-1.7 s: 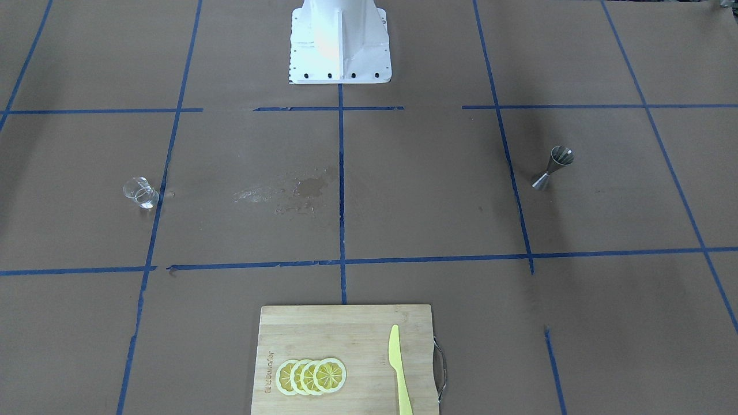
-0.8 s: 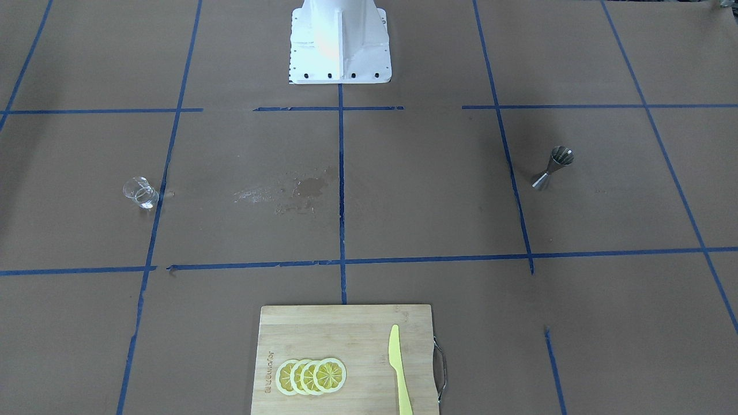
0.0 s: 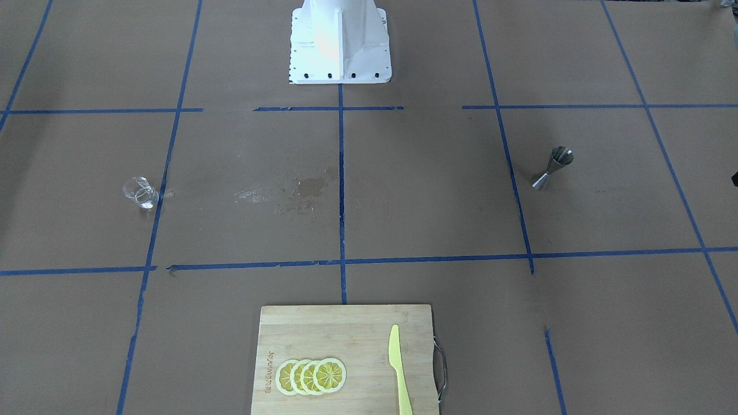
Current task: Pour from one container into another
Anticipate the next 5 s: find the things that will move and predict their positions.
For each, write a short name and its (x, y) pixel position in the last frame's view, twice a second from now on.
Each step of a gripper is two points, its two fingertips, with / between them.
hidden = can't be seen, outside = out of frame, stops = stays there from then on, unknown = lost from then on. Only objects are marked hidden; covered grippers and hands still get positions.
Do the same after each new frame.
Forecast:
robot's left gripper: outside/(727, 184) (700, 169)/(646, 158) (675, 111)/(629, 102) (623, 108)/(585, 104) (562, 108)/(529, 110) (546, 118)/(514, 127) (544, 130)/(512, 140) (555, 138)/(523, 149) (561, 146)/(529, 157) (560, 156)/(528, 165) (571, 161)/(539, 171)
robot's right gripper: outside outside outside outside outside (6, 114)/outside (37, 113)/outside (66, 101)/(23, 99) (86, 100)/(44, 96) (91, 98)/(50, 95) (93, 99)/(52, 95)

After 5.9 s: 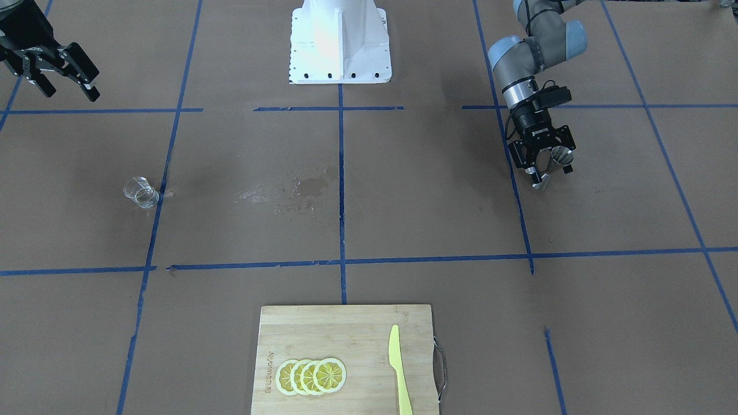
steel double-cone jigger: (552, 167) (552, 167) (546, 163) (535, 156) (524, 149) (509, 144) (490, 142) (473, 140) (462, 136) (451, 133) (450, 135)
robot's left gripper: (569, 172)/(539, 182) (568, 176)/(543, 184) (561, 181)/(546, 186) (557, 174)/(549, 176) (542, 169)/(533, 171) (504, 169)/(494, 170) (480, 168)/(470, 168) (455, 154)/(444, 151) (446, 153)/(435, 150) (446, 156)/(435, 154) (447, 160)/(436, 157)
robot's right gripper: (95, 99)/(54, 95) (96, 98)/(54, 95) (96, 98)/(55, 95) (100, 98)/(59, 94) (111, 100)/(69, 98) (131, 110)/(89, 107) (136, 116)/(93, 114) (133, 126)/(90, 123) (137, 145)/(93, 142) (150, 161)/(107, 159) (164, 177)/(122, 174)

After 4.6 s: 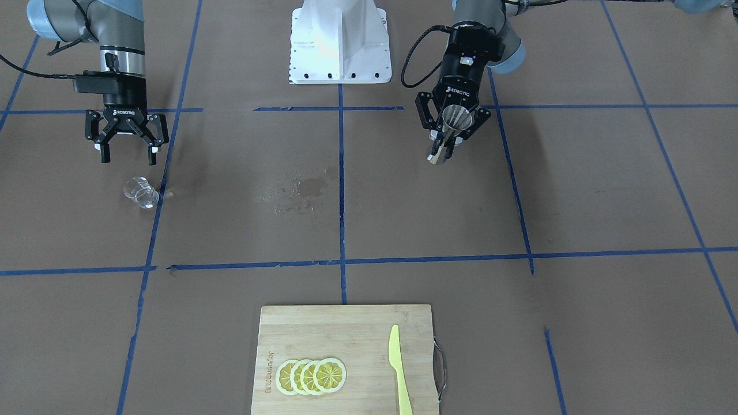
clear glass measuring cup: (142, 193) (142, 193) (142, 193) (142, 193) (142, 193) (142, 193) (142, 193) (143, 192) (145, 191) (154, 179) (174, 169)
steel double-cone jigger: (449, 133) (451, 136) (451, 138) (451, 139) (452, 140) (452, 140) (453, 141) (452, 140) (451, 140) (435, 132) (413, 122)
robot's left gripper: (446, 157)/(435, 154) (447, 160)/(437, 158) (447, 162)/(436, 159) (449, 163)/(438, 161) (450, 164)/(439, 161) (451, 165)/(441, 163) (452, 165)/(441, 163) (452, 165)/(441, 162) (448, 163)/(438, 161) (439, 160)/(429, 157) (408, 142)/(398, 139)
robot's right gripper: (152, 165)/(109, 163) (167, 179)/(124, 176) (163, 186)/(121, 183) (161, 191)/(118, 187) (166, 199)/(124, 195) (163, 202)/(121, 197) (156, 206)/(129, 203) (155, 206)/(132, 204) (158, 204)/(135, 204) (168, 192)/(142, 193) (186, 181)/(157, 185)

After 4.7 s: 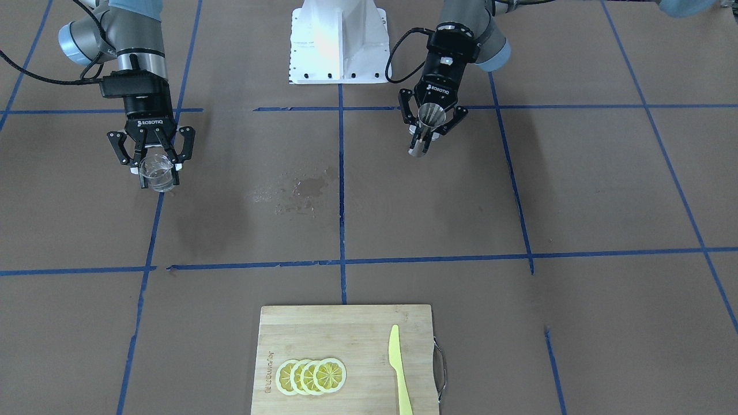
clear glass measuring cup: (159, 172) (188, 166) (216, 159) (236, 153) (241, 146) (238, 137) (242, 133) (247, 130) (251, 127) (253, 124) (256, 121)
steel double-cone jigger: (427, 128) (400, 116) (373, 103) (348, 101) (333, 111) (322, 125) (312, 130) (306, 133) (308, 138) stops
robot's left gripper: (424, 152)/(414, 149) (392, 135)/(383, 132) (358, 120)/(350, 115) (336, 115)/(330, 109) (326, 138)/(319, 132) (317, 149)/(311, 143) (304, 152)/(297, 146) (300, 155)/(294, 149) (304, 162)/(297, 156) stops
robot's right gripper: (175, 187)/(148, 190) (205, 176)/(176, 181) (245, 169)/(218, 174) (259, 167)/(234, 172) (258, 162)/(234, 166) (254, 152)/(231, 156) (260, 152)/(238, 154) (265, 149)/(244, 150) (270, 142)/(251, 143) (272, 138)/(252, 138) (269, 137)/(251, 137)

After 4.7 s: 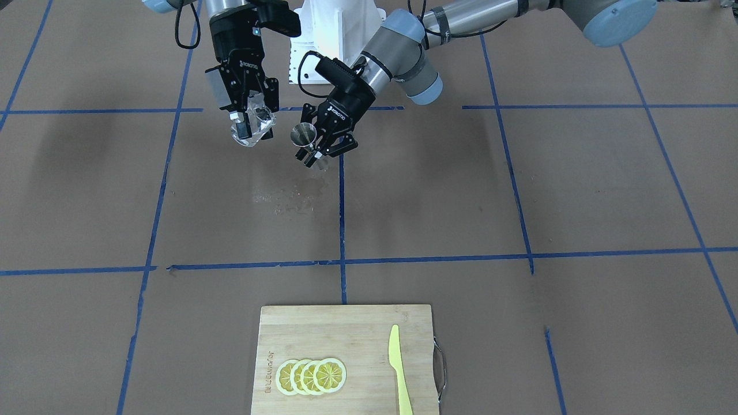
clear glass measuring cup: (253, 122) (259, 120) (264, 119) stops
steel double-cone jigger: (310, 144) (306, 142) (302, 140) (299, 138) stops
robot's left gripper: (305, 165)/(298, 160) (303, 165)/(296, 159) (299, 164)/(292, 158) (292, 158)/(285, 153) stops
robot's right gripper: (269, 139)/(250, 139) (273, 135)/(255, 133) (279, 133)/(262, 131) (283, 134)/(266, 131) (279, 137)/(263, 133) (278, 136)/(263, 131) (278, 134)/(262, 129) (276, 134)/(260, 128) (275, 133)/(260, 127) stops

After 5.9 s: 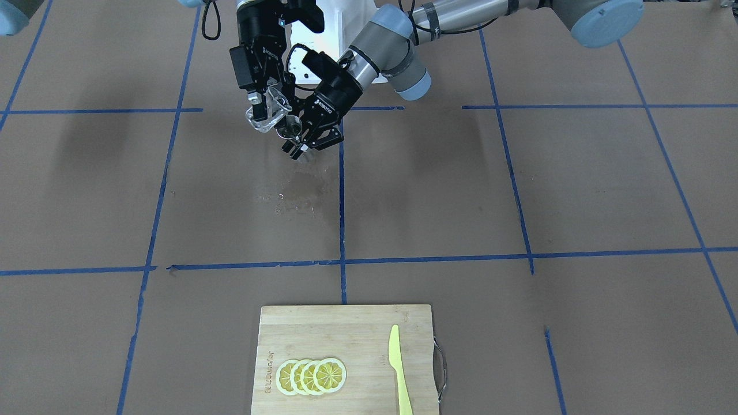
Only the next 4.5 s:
clear glass measuring cup: (269, 111) (258, 105) (248, 99) (232, 105) (202, 124) (159, 146) (137, 155) (125, 159) stops
steel double-cone jigger: (296, 136) (299, 135) (301, 134) (328, 144) (385, 166) (446, 190) (509, 189) (572, 179) (574, 187) (577, 194)
robot's left gripper: (291, 158)/(285, 152) (294, 158)/(287, 152) (294, 155)/(288, 149) (323, 162)/(316, 157) (387, 191)/(378, 187) (463, 221)/(452, 219) (532, 216)/(522, 217) (577, 198)/(568, 201) (579, 207)/(572, 211) (579, 208)/(573, 213)
robot's right gripper: (283, 127)/(265, 120) (285, 120)/(263, 114) (268, 114)/(238, 108) (251, 120)/(216, 118) (226, 145)/(192, 145) (166, 172)/(131, 170) (146, 181)/(110, 179) stops

